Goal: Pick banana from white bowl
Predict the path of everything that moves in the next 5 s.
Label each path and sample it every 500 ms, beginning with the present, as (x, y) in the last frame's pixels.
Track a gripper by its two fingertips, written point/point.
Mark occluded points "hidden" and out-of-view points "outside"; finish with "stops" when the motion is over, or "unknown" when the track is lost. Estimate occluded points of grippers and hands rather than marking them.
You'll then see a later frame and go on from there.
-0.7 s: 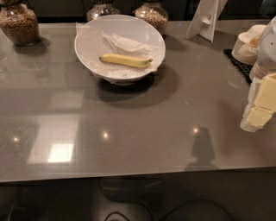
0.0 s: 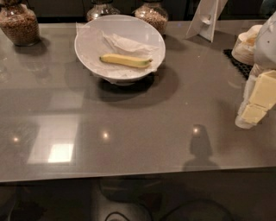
robot gripper: (244, 126)/(238, 122) (209, 106)/(204, 101) (174, 85)/(170, 80) (155, 79)/(152, 73) (135, 73)/(133, 66) (122, 68)/(122, 60) (121, 65)/(123, 56) (121, 65)/(124, 55) (124, 69)/(127, 57) (127, 70)/(130, 59) (128, 69)/(131, 59)

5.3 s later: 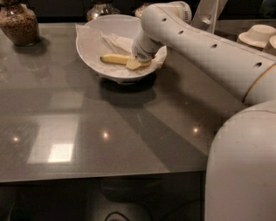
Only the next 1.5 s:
yellow banana: (127, 60) (126, 56) (125, 52) (124, 49)
robot gripper: (129, 68)/(131, 60) (129, 64)/(131, 56) (129, 60)/(131, 51) (129, 57)/(131, 49)

